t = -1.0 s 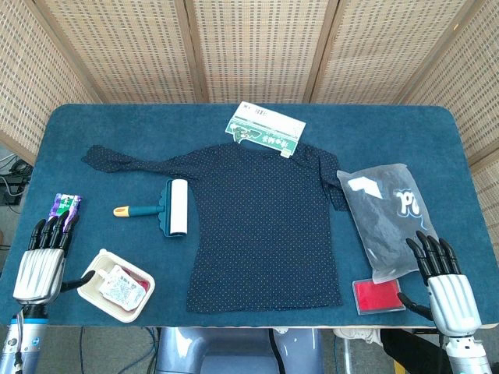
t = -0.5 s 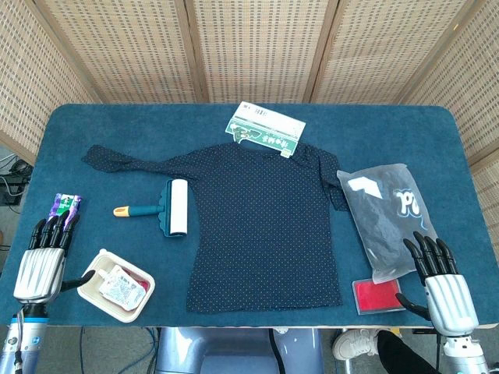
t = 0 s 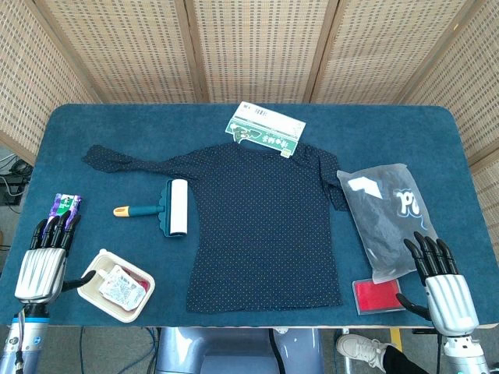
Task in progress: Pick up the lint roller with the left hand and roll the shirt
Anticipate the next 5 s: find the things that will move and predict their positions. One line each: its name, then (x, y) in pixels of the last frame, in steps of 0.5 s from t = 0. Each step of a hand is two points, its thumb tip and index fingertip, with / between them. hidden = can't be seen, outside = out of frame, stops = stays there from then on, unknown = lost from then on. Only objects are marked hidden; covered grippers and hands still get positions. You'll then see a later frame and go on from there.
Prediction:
teal lint roller with white roll: (162, 209) (162, 209) (162, 209) (162, 209) (162, 209) (162, 209) (162, 209) (166, 205) (173, 199) (183, 198) (200, 205)
left robot hand: (95, 271)/(80, 214) (96, 267)/(80, 211) (98, 235)/(86, 185) (108, 215)/(106, 188) (125, 213)/(125, 192) (134, 216)/(134, 198) (139, 218)/(140, 202) (143, 215)/(144, 200) (146, 208)/(149, 195) (156, 205)/(163, 193) (180, 210)/(187, 200)
right robot hand: (397, 294)/(405, 239) (400, 293)/(409, 238) (400, 291)/(410, 237) (405, 288)/(415, 233) (408, 285)/(419, 231) (410, 284)/(422, 230) (411, 284)/(424, 229) stops

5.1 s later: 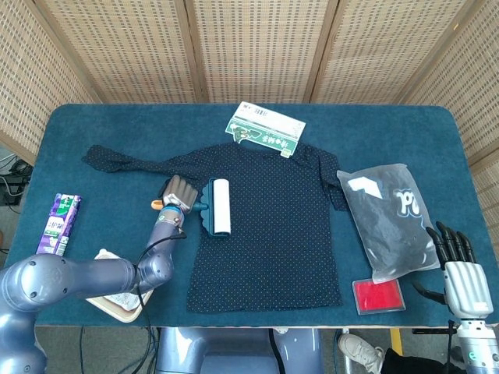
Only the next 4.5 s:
teal lint roller with white roll: (204, 207) (237, 210) (232, 214) (192, 206) (214, 208) (237, 211) (218, 208) (188, 203) (178, 200) (175, 203)
left robot hand: (186, 211)/(193, 202) (221, 215)/(228, 206) (216, 219)/(223, 210) (172, 214)/(179, 203) (195, 216)/(202, 205) (220, 218)/(226, 208) (200, 215)/(207, 204) (165, 213)/(172, 195) (152, 212)/(159, 170) (147, 217)/(157, 174)
right robot hand: (414, 283)/(426, 228) (414, 283)/(427, 228) (412, 284)/(425, 228) (408, 286)/(419, 231) (409, 285)/(421, 229) (409, 284)/(421, 229) (405, 288)/(413, 232) (396, 291)/(404, 236) stops

